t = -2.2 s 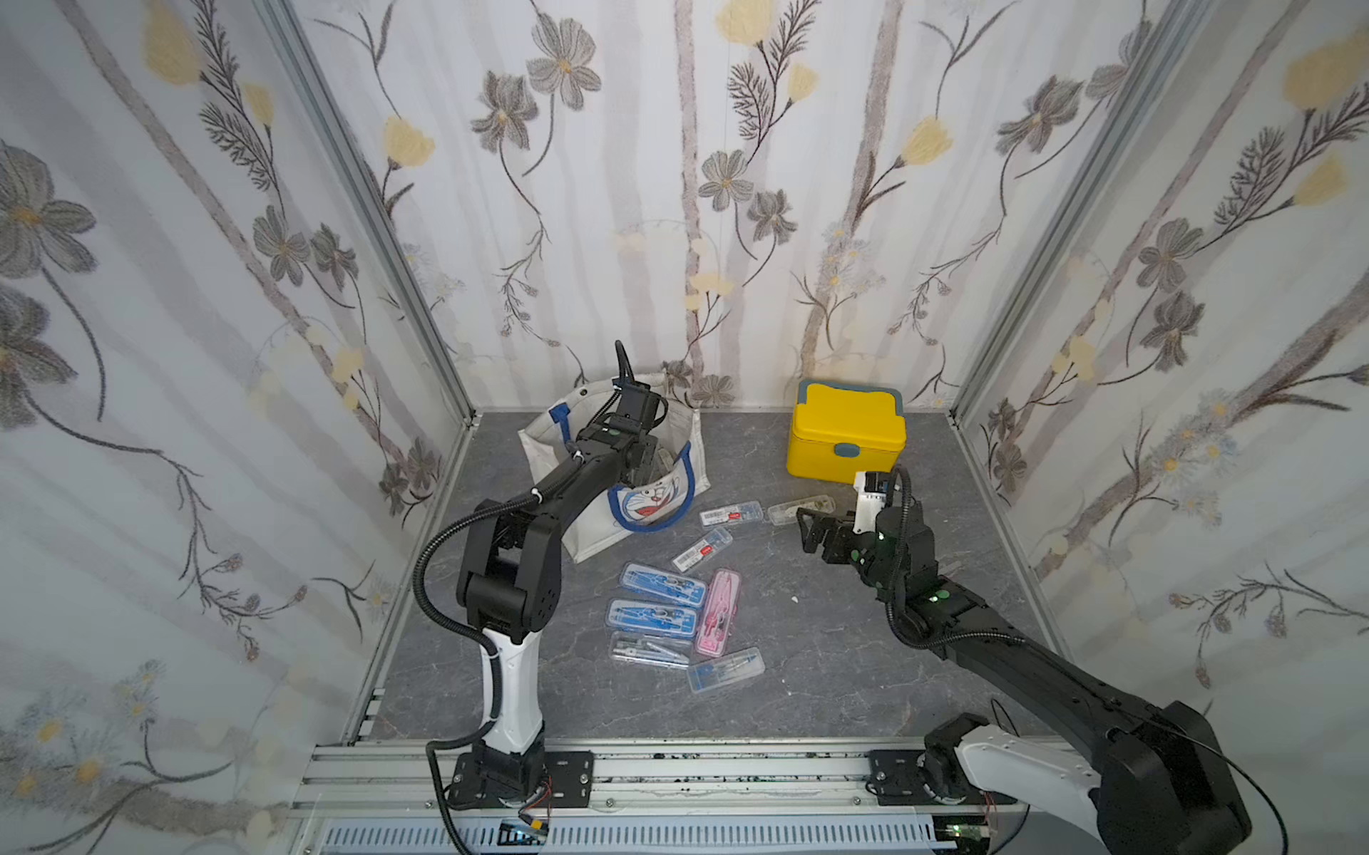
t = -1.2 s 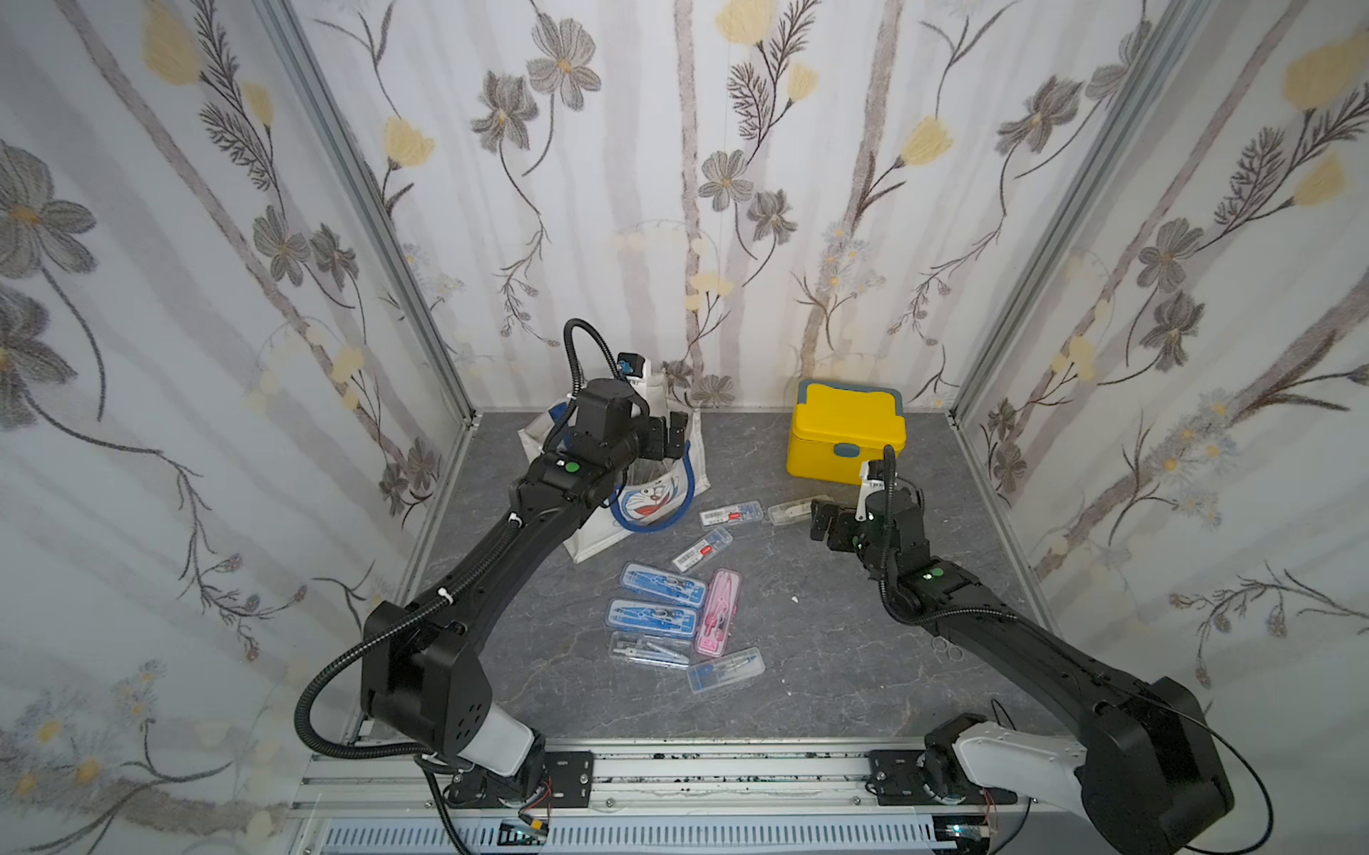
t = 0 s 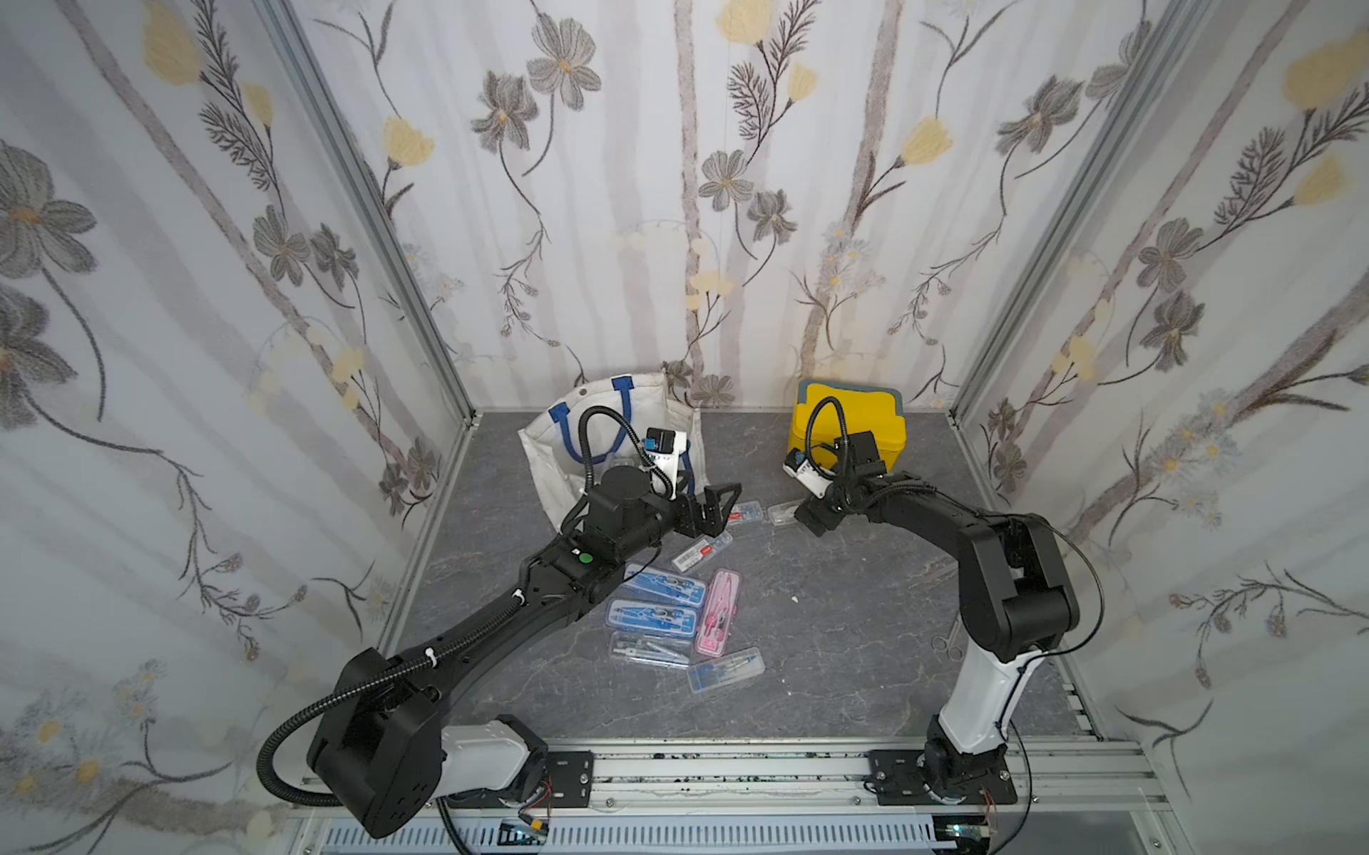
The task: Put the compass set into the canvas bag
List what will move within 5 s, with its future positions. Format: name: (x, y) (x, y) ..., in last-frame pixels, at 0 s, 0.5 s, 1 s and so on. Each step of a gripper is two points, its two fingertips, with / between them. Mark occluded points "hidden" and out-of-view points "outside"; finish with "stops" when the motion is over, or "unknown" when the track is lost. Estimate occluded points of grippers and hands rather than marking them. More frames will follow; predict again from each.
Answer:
clear beige compass case: (800, 511) (800, 511) (800, 512) (796, 522) (789, 532) (791, 504) (797, 466) (801, 463) (806, 461) (807, 454) (804, 442)
left gripper: (721, 489)/(744, 485) (720, 489)/(743, 485) (718, 489)/(741, 485) (714, 493)/(738, 489) (709, 497)/(733, 492) (714, 490)/(738, 486) (751, 482)/(774, 479) (773, 469)/(792, 467) (795, 455)/(810, 456) (806, 440)/(820, 442) (781, 419)/(796, 421)
right gripper: (796, 517)/(796, 498) (802, 527)/(797, 502) (803, 529)/(799, 503) (801, 540)/(802, 515) (800, 549)/(805, 527) (798, 524)/(808, 507) (798, 491)/(814, 483) (801, 491)/(817, 483) (803, 490)/(821, 483) (804, 493)/(826, 488) (805, 498)/(832, 497)

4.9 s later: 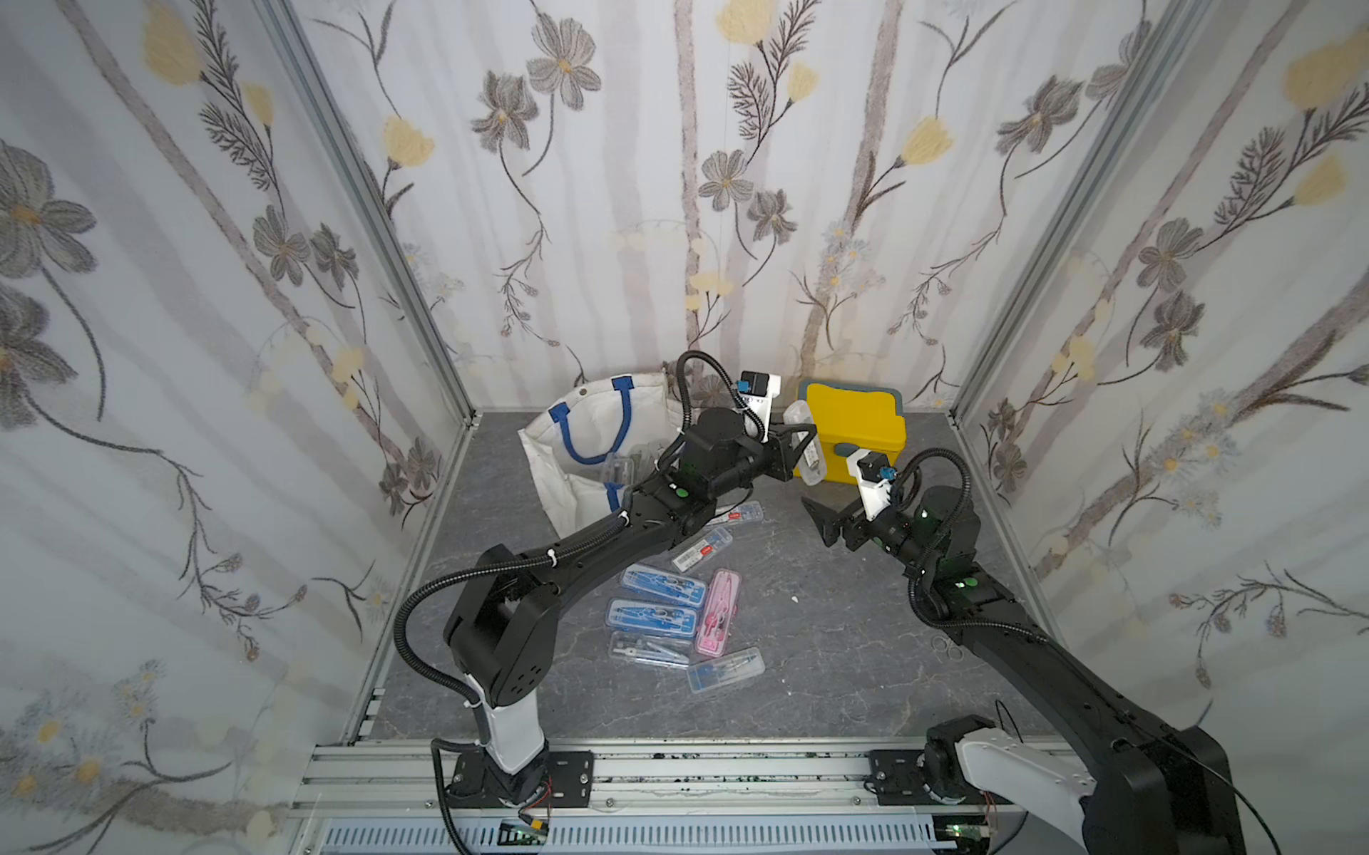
left gripper: (802, 425)/(817, 427) (697, 391)/(710, 393) (657, 427)/(667, 430) (656, 454)/(671, 456) (652, 453)/(675, 455) (653, 445)/(677, 445) (678, 448)/(705, 445) (698, 466)/(724, 463) (677, 472)/(702, 467) (663, 475)/(687, 468) (661, 475)/(687, 468)
right gripper: (802, 500)/(830, 498) (817, 487)/(843, 492) (815, 485)/(841, 489) (824, 491)/(849, 494) (831, 491)/(855, 495) (816, 508)/(841, 508) (767, 569)/(789, 560) (742, 634)/(757, 614) (739, 670)/(743, 643) (742, 683)/(738, 652) (737, 682)/(734, 654)

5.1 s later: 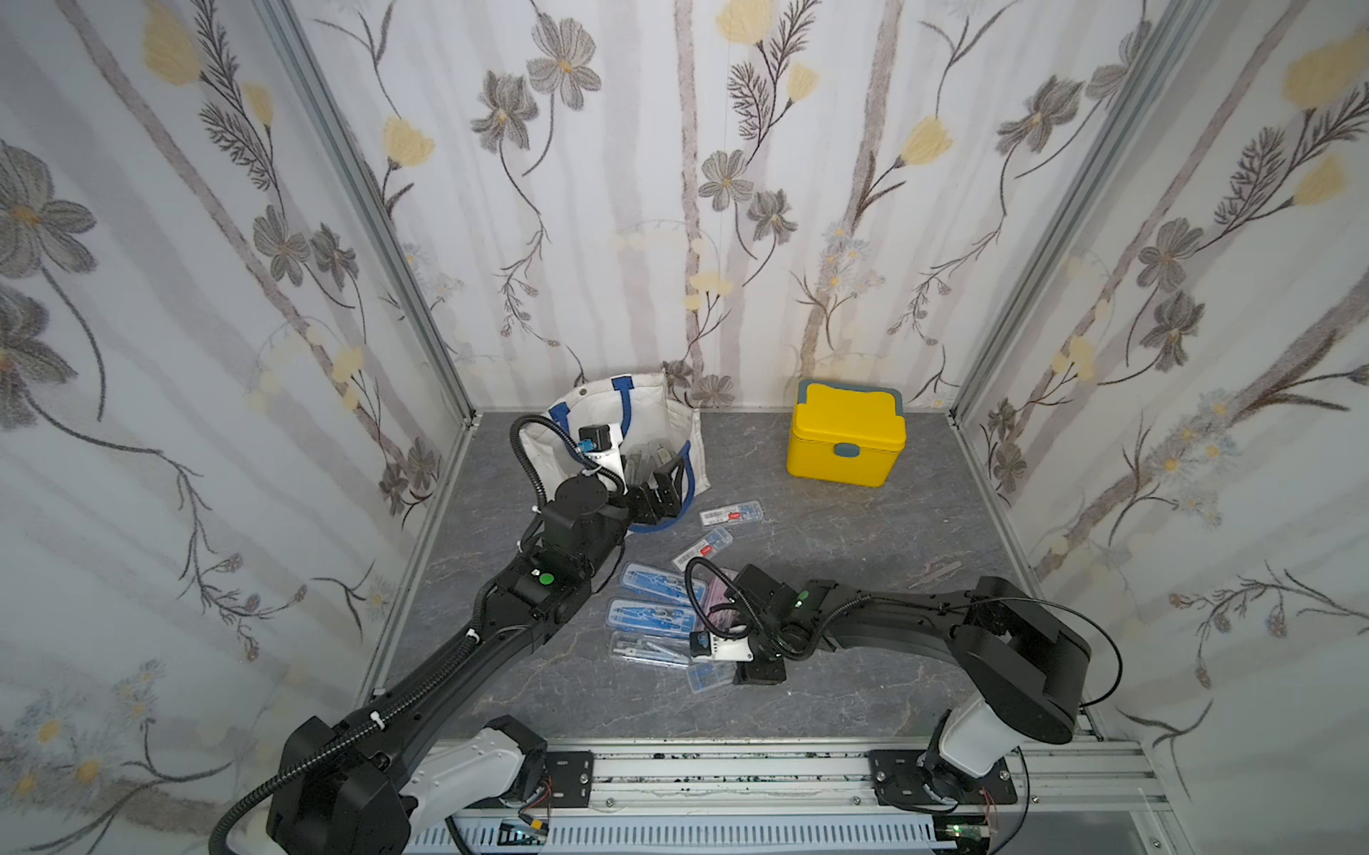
clear bluish compass case: (725, 669) (727, 660) (749, 581) (775, 512) (791, 481) (797, 477) (791, 465) (774, 437) (672, 404) hidden hidden
left gripper: (661, 475)/(687, 468) (663, 472)/(687, 466) (674, 464)/(699, 457) (724, 473)/(749, 470) (763, 474)/(786, 474) (781, 469)/(800, 472) (779, 455)/(794, 458) (765, 427)/(778, 429) (673, 401)/(684, 403) (632, 414)/(643, 416) (630, 436)/(644, 438)
right gripper: (736, 682)/(734, 654) (742, 671)/(742, 648) (759, 601)/(770, 581) (781, 537)/(795, 523) (790, 505)/(807, 493) (791, 499)/(812, 489) (794, 500)/(817, 494) (801, 504)/(828, 506) (800, 511)/(828, 516) stops

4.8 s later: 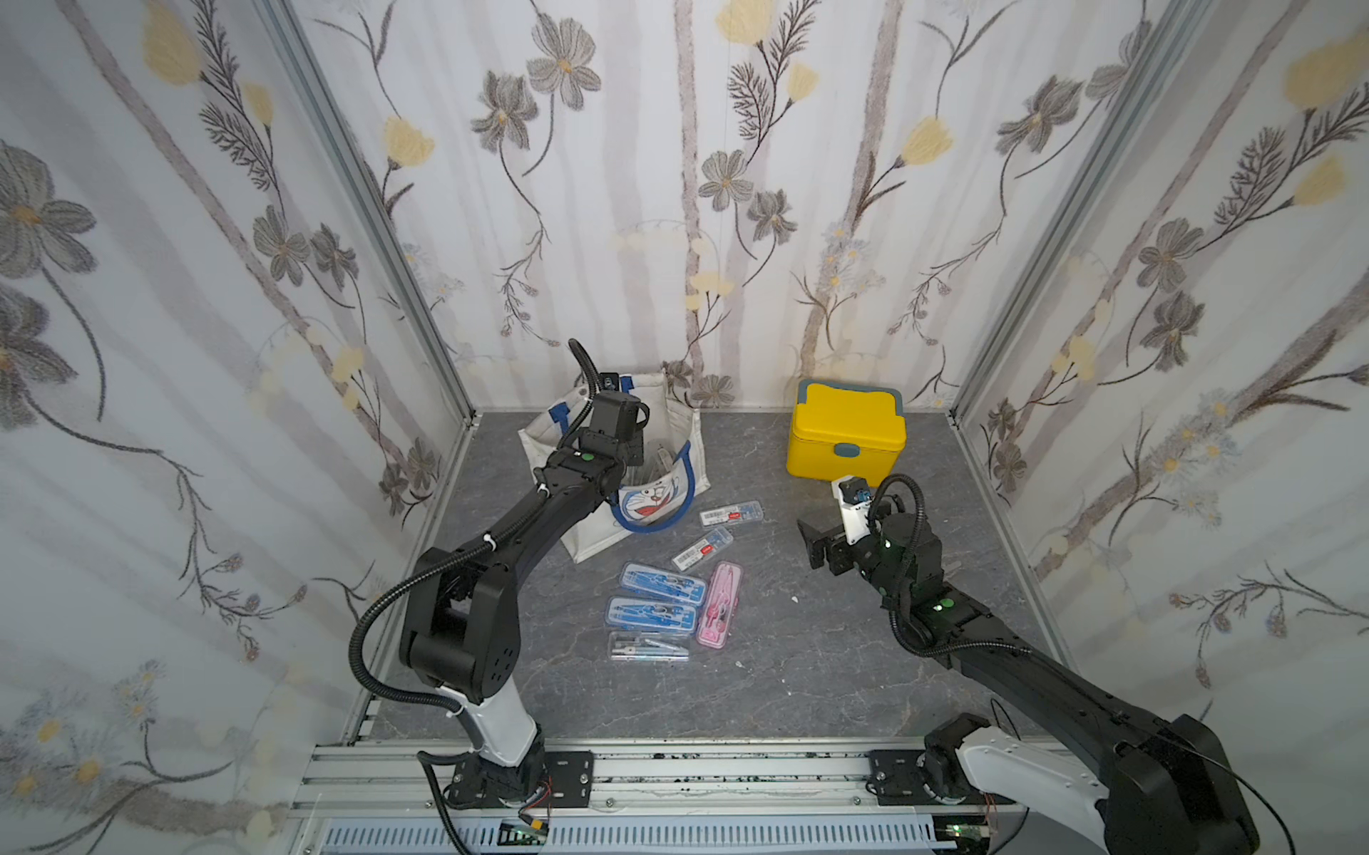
light pink compass case: (719, 605) (719, 605) (719, 605) (719, 605) (719, 605) (719, 605) (719, 605) (722, 598) (728, 588) (748, 565) (780, 507)
left gripper: (629, 430)/(640, 432) (631, 445)/(650, 447) (635, 434)/(661, 432) (646, 434)/(672, 430) (676, 451)/(702, 447) (671, 456)/(697, 451) (667, 460)/(693, 455) (669, 461)/(695, 457) (673, 460)/(699, 456) (684, 458)/(710, 454) (732, 456)/(758, 453)
right gripper: (798, 519)/(826, 524) (798, 522)/(826, 526) (800, 526)/(826, 528) (804, 509)/(830, 513) (772, 517)/(798, 517) (727, 572)/(755, 566) (692, 617)/(723, 607) (708, 611)/(735, 604) (721, 601)/(745, 594) (742, 581)/(765, 575) (769, 534)/(794, 529)

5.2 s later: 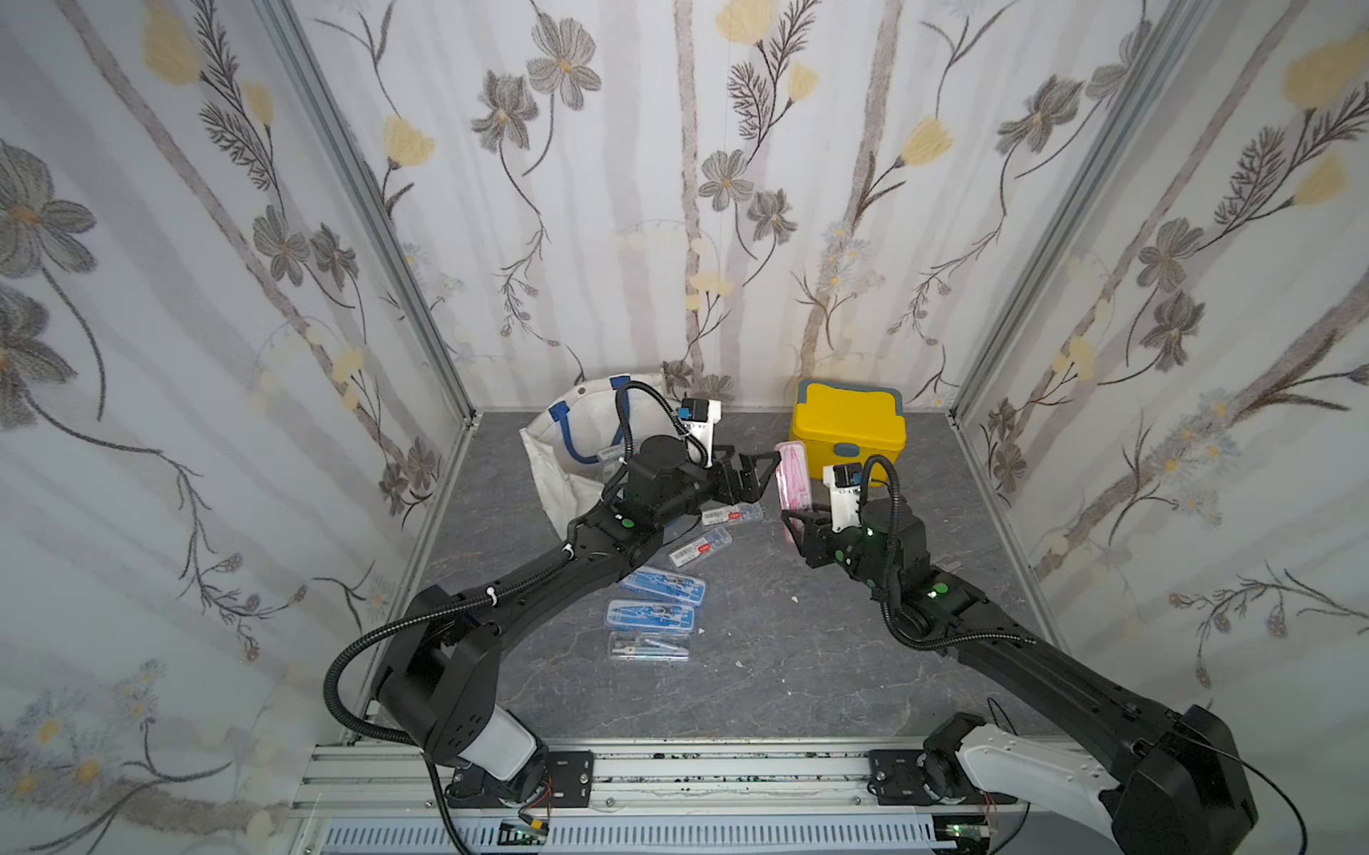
light pink compass case: (794, 481) (800, 468) (798, 466) (795, 458) (749, 427) (702, 404) hidden hidden hidden hidden hidden
left gripper: (755, 455)/(781, 453) (790, 453)/(811, 457) (794, 453)/(811, 457) (793, 445)/(808, 447) (746, 406)/(761, 406) (685, 392)/(701, 391) (654, 416)/(671, 418) (681, 436)/(705, 435) (692, 446)/(717, 444) stops
right gripper: (781, 513)/(806, 509) (787, 502)/(812, 498) (785, 500)/(812, 496) (790, 496)/(820, 496) (805, 493)/(834, 498) (807, 502)/(835, 505) (789, 511)/(815, 512) (806, 539)/(826, 527) (824, 575)/(836, 550) (834, 603)/(842, 571) (826, 591)/(837, 564)

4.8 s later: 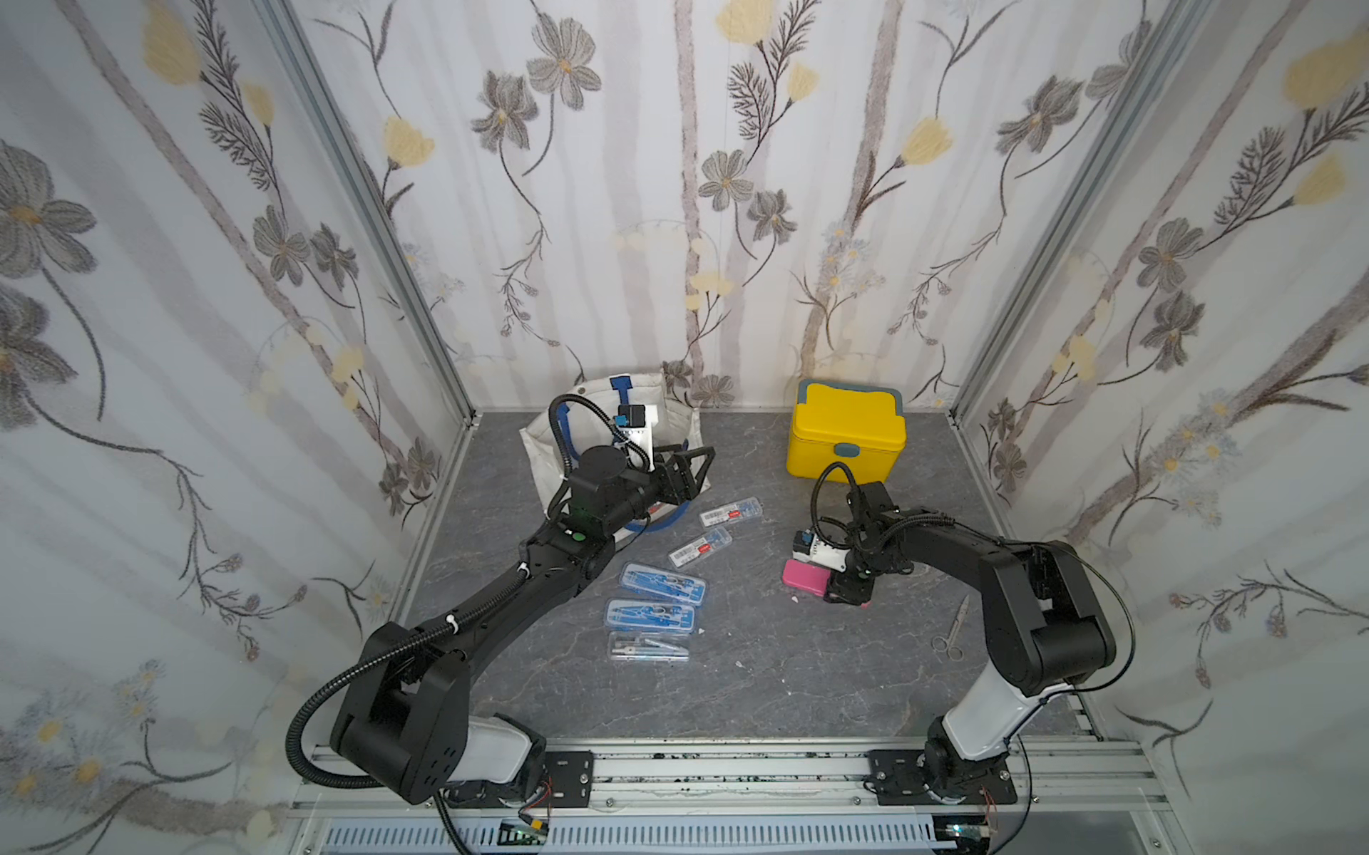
hot pink compass case: (824, 581) (817, 562) (813, 499) (811, 456) (811, 453) (809, 453) (807, 453) (798, 438) (744, 400) (655, 386) hidden
left gripper: (693, 451)/(717, 449) (693, 451)/(717, 447) (737, 456)/(761, 455) (784, 455)/(806, 458) (797, 448)/(815, 451) (798, 443)/(813, 445) (793, 441)/(808, 443) (785, 422)/(800, 424) (733, 383)/(748, 383) (651, 386)/(664, 386) (640, 425)/(652, 427)
right gripper: (828, 598)/(839, 571) (824, 579)/(834, 554) (813, 523)/(832, 507) (805, 484)/(830, 475) (803, 481)/(828, 472) (800, 481)/(828, 472) (797, 479)/(828, 472) (796, 487)/(826, 484) (806, 495)/(836, 499) (807, 496)/(837, 501) (804, 485)/(832, 492)

